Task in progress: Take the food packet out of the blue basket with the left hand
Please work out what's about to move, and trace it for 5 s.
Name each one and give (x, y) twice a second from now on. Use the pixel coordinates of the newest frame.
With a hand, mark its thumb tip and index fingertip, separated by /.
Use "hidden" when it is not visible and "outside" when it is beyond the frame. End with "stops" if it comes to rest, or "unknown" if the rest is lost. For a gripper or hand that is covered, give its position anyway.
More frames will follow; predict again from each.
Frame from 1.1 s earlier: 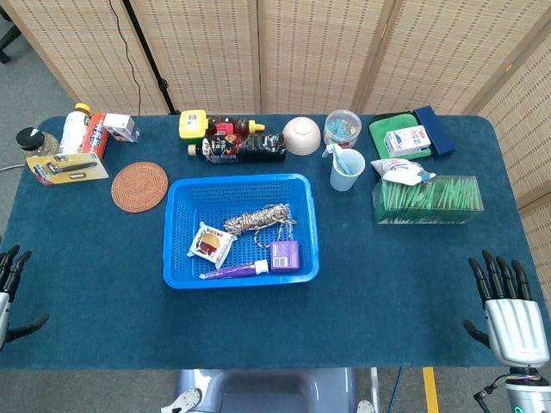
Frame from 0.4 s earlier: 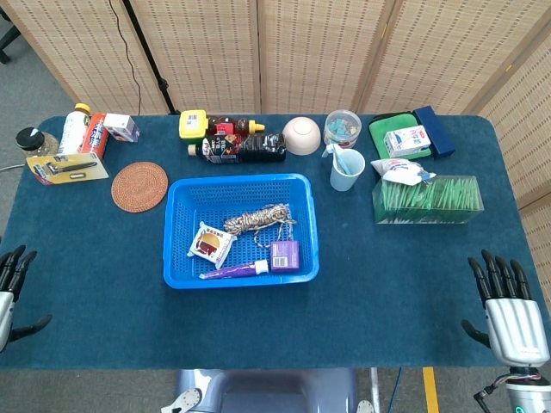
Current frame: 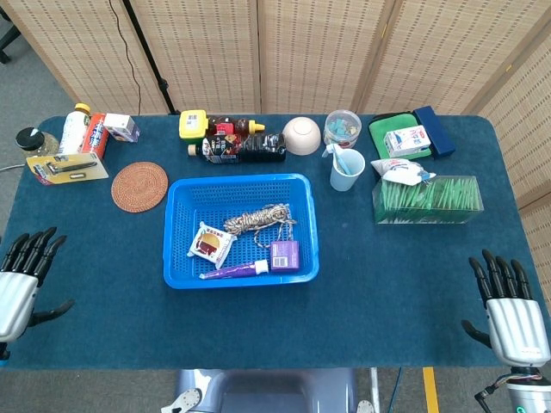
white food packet: (212, 244) (212, 244) (212, 244) (212, 244) (212, 244) (212, 244) (212, 244) (212, 244) (214, 238) (217, 228) (185, 214)
left robot hand: (73, 302)/(65, 237) (135, 271)/(154, 208) (195, 257)/(222, 205) (210, 252)/(233, 204) (212, 255)/(235, 211) (210, 257)/(231, 215) (208, 257)/(228, 212) (207, 256)/(224, 217) (206, 250)/(221, 221) (204, 239)/(219, 208) (172, 230)/(184, 192)
right robot hand: (463, 322)/(471, 258) (461, 321)/(468, 257) (465, 317)/(473, 253) (468, 313)/(479, 249) (470, 311)/(481, 248) (469, 311)/(480, 247) (470, 311)/(479, 247) (467, 311)/(478, 248) stops

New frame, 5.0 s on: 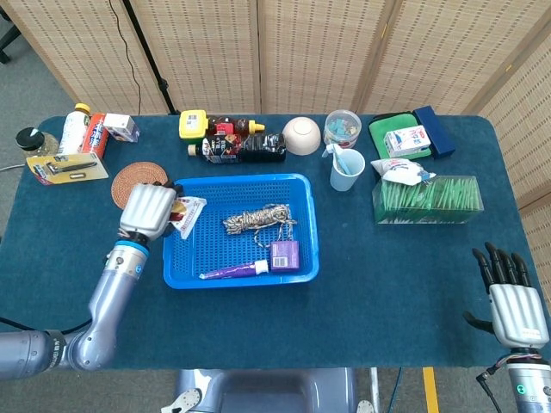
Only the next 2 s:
white food packet: (182, 213) (130, 221) (149, 225) stops
left robot hand: (169, 230)/(181, 191) (119, 238)/(128, 202) (143, 244)/(152, 203) (126, 252)/(134, 198) (74, 270)/(60, 211)

